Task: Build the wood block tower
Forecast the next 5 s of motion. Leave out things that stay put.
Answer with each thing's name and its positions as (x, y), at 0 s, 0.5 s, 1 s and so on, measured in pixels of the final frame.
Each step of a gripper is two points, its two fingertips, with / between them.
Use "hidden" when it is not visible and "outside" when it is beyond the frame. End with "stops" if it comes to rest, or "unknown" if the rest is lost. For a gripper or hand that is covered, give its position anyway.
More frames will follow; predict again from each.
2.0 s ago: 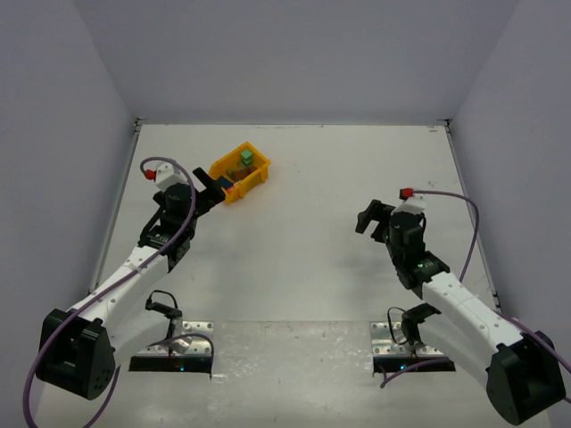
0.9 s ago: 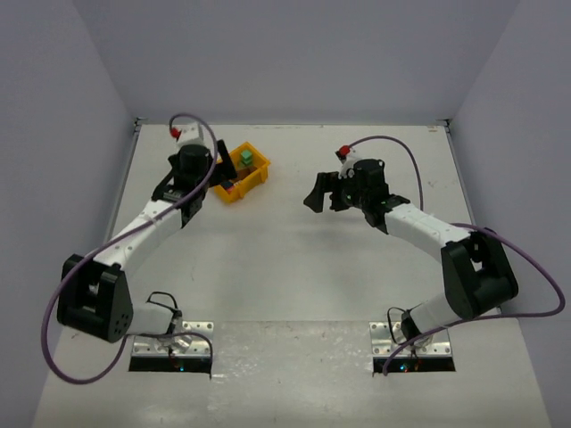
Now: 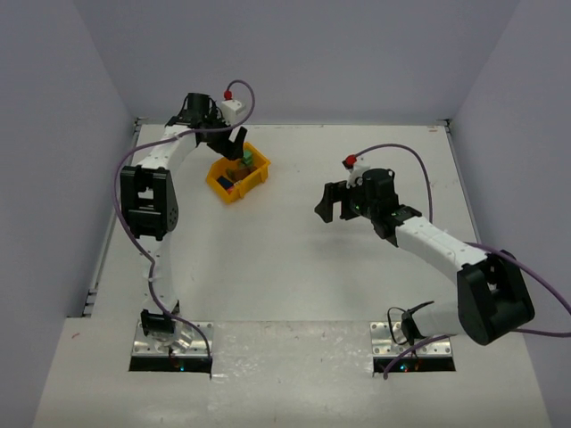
yellow plastic bin: (238, 172) (238, 172) (238, 172) (238, 172) (239, 173) (244, 167) (246, 162) (276, 172) (267, 182) (254, 179) (261, 192)
dark blue flat block: (225, 183) (225, 183) (225, 183) (225, 183) (227, 183) (232, 179) (229, 169) hidden hidden hidden hidden
red-orange cube: (230, 189) (230, 189) (230, 189) (231, 190) (233, 190) (243, 185) (241, 177) hidden hidden (239, 188) hidden
brown arch block: (241, 174) (241, 174) (241, 174) (241, 174) (242, 174) (244, 168) (244, 159) hidden hidden hidden hidden
brown block with white print: (252, 168) (252, 168) (252, 168) (252, 168) (253, 168) (255, 162) (253, 156) hidden hidden hidden hidden
natural wood cube: hidden hidden hidden hidden (241, 184) (248, 177) (244, 169) hidden hidden hidden hidden
robot's left gripper: (228, 141)/(244, 154) (226, 143)/(241, 154) (226, 146)/(236, 152) (226, 158)/(235, 165) (221, 155)/(235, 163) (233, 162)/(234, 162) (251, 149)/(252, 150) (273, 153)/(274, 154) (260, 167)/(260, 168) (258, 172)/(257, 173) (261, 178)/(261, 179)
robot's right gripper: (316, 208)/(340, 202) (318, 210)/(343, 205) (318, 210)/(343, 205) (320, 209)/(346, 204) (320, 209)/(346, 204) (320, 210)/(346, 205) (327, 214)/(354, 210) (351, 220)/(380, 223) (358, 227)/(388, 232) stops

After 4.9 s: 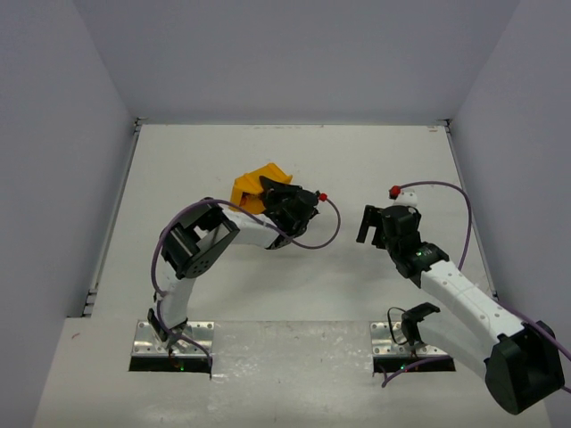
yellow plastic bin: (260, 191) (261, 196) (267, 201) (268, 198) (237, 176) (212, 141) (193, 127) (195, 150) (195, 157) (195, 163) (195, 163)
red-orange cube: hidden hidden (269, 226) hidden (272, 247) stops
robot's left gripper: (262, 177)/(262, 178) (264, 184)/(263, 185) (272, 195)/(272, 196) (270, 190)/(270, 191) (236, 164)/(236, 165) (189, 127)/(190, 128) (181, 125)/(183, 126) (181, 148)/(182, 149) (167, 153)/(192, 158) (192, 82)/(228, 86) (255, 189)/(285, 192)
robot's right gripper: (361, 227)/(391, 233) (361, 228)/(390, 235) (359, 230)/(388, 236) (358, 230)/(387, 236) (357, 231)/(386, 237) (356, 231)/(385, 236) (356, 230)/(385, 236) (355, 231)/(384, 236) (354, 231)/(384, 236) (348, 227)/(377, 231) (339, 229)/(365, 231)

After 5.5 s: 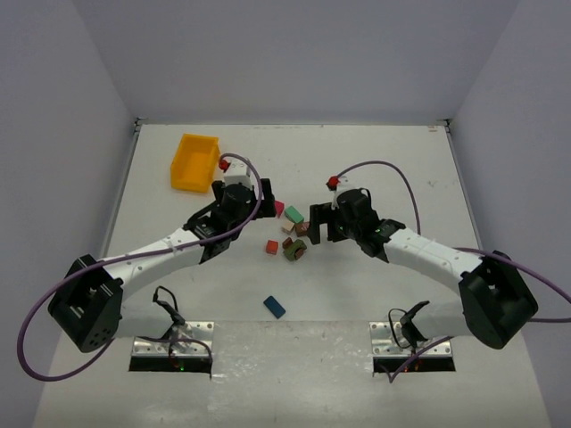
olive green arch block: (295, 251) (295, 251) (295, 251) (295, 251) (295, 251) (295, 251) (295, 251) (301, 246) (339, 256) hidden hidden
robot's left gripper: (242, 196)/(273, 197) (233, 195)/(261, 193) stops
robot's right gripper: (307, 232)/(334, 227) (296, 233)/(322, 224) (282, 258)/(302, 237) (283, 254)/(304, 235) (282, 255)/(302, 238) (284, 254)/(303, 239) (287, 252)/(301, 241) (285, 242)/(300, 233) (333, 248)/(351, 247) (344, 263)/(362, 264) (347, 265)/(366, 267)

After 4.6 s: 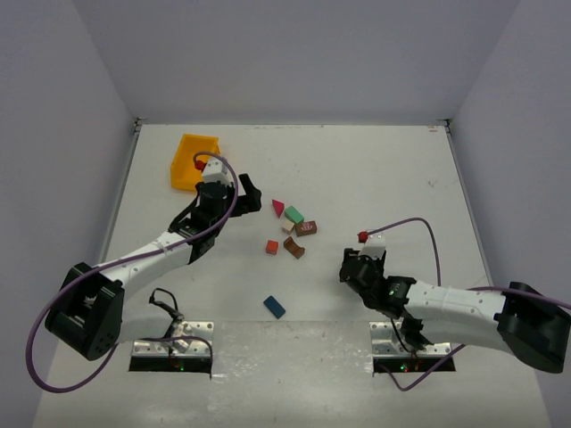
brown arch block: (294, 248) (294, 248) (294, 248) (294, 248) (294, 248) (294, 248) (294, 247) (295, 245) (299, 239) (300, 233) (299, 234)
robot's left gripper: (231, 195)/(259, 192) (231, 195)/(259, 192) (231, 195)/(259, 192) (231, 195)/(259, 192) (231, 196)/(259, 193) (231, 196)/(259, 193) (232, 198)/(260, 196) (260, 202)/(284, 211) (285, 219)/(301, 233) (290, 223)/(298, 230) (293, 227)/(294, 228)
robot's right gripper: (345, 264)/(363, 265) (346, 265)/(367, 267) (344, 268)/(368, 271) (347, 261)/(376, 268) (323, 244)/(353, 243) (293, 258)/(315, 244) (295, 254)/(302, 249) (297, 250)/(302, 245) (300, 244)/(305, 240) stops

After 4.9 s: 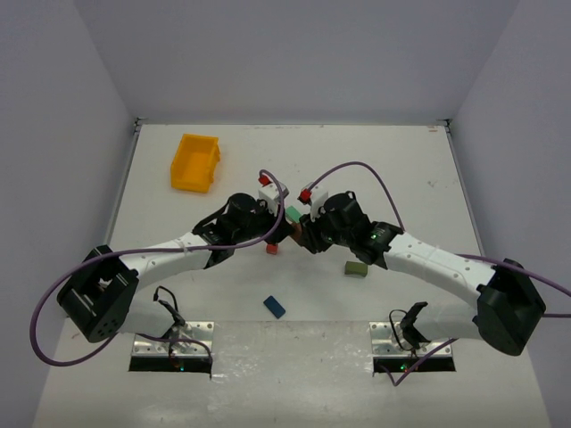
brown arch block: (299, 235) (298, 234) (297, 233) (295, 232) (298, 233) (301, 234) (307, 238) (335, 251) (309, 147) (341, 218) (349, 249)
robot's left gripper: (293, 227)/(294, 228) (294, 226)/(295, 227) (292, 220)/(293, 220) (291, 217)/(293, 218) (291, 218)/(292, 219) (288, 219)/(292, 221) (286, 214)/(300, 222) (267, 201)/(293, 213) (250, 198)/(279, 204) (241, 196)/(272, 198) (244, 198)/(274, 200)
robot's right gripper: (298, 241)/(304, 237) (300, 238)/(305, 234) (298, 242)/(313, 233) (293, 234)/(309, 222) (291, 233)/(302, 222) (292, 231)/(297, 226) (309, 246)/(314, 241) (335, 254)/(340, 247) (310, 154)/(315, 145) (353, 235)/(355, 227) (353, 267)/(354, 259)

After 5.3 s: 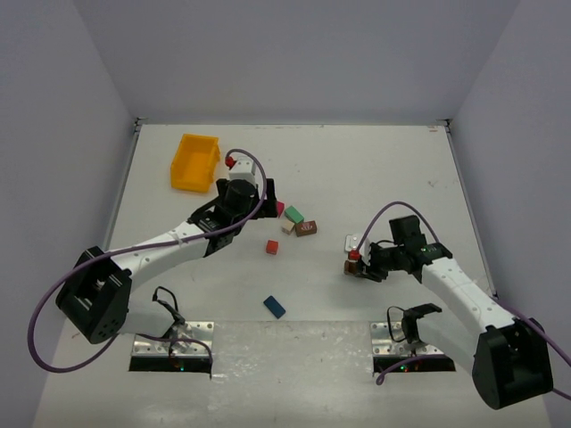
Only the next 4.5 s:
robot's right gripper: (354, 274)/(355, 266) (355, 270)/(356, 263) (356, 272)/(358, 264) (356, 270)/(357, 263) (356, 271)/(357, 263) (356, 271)/(357, 263) (356, 272)/(358, 264) (356, 273)/(358, 263) (356, 275)/(358, 259) (359, 279)/(364, 250)

